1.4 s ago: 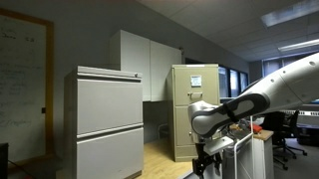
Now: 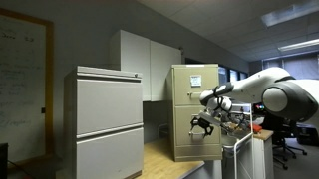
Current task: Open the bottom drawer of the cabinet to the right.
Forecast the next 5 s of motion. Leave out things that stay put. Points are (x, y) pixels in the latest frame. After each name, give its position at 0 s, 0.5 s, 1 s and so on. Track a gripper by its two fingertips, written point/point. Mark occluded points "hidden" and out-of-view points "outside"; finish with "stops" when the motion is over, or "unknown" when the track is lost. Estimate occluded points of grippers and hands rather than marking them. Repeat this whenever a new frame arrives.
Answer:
beige filing cabinet drawer: (197, 126) (197, 126) (197, 126) (197, 126) (197, 126) (197, 126) (197, 126) (198, 126) (199, 127) (200, 128) (203, 130)
gripper: (203, 138)/(192, 131) (206, 139)/(197, 130) (204, 143)/(196, 135) (202, 140)/(196, 135) (200, 136)/(197, 134) (200, 136)/(196, 134) (200, 136)/(196, 134) (199, 137)/(196, 134) (198, 138)/(196, 135) (200, 140)/(198, 137) (203, 144)/(200, 140)

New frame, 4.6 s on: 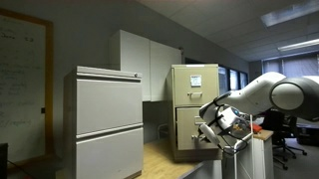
beige filing cabinet drawer: (201, 128) (203, 131) (207, 134) (209, 137) (210, 138) (212, 139) (212, 140) (213, 141) (215, 143) (217, 144) (218, 145)
gripper: (201, 141)/(198, 137) (204, 145)/(201, 141) (207, 151)/(205, 146) (211, 157)/(209, 151) (209, 158)/(208, 153) (210, 161)/(209, 152) (213, 169)/(208, 152) (219, 175)/(215, 156) outside/(225, 163) outside/(228, 163) outside/(229, 163)

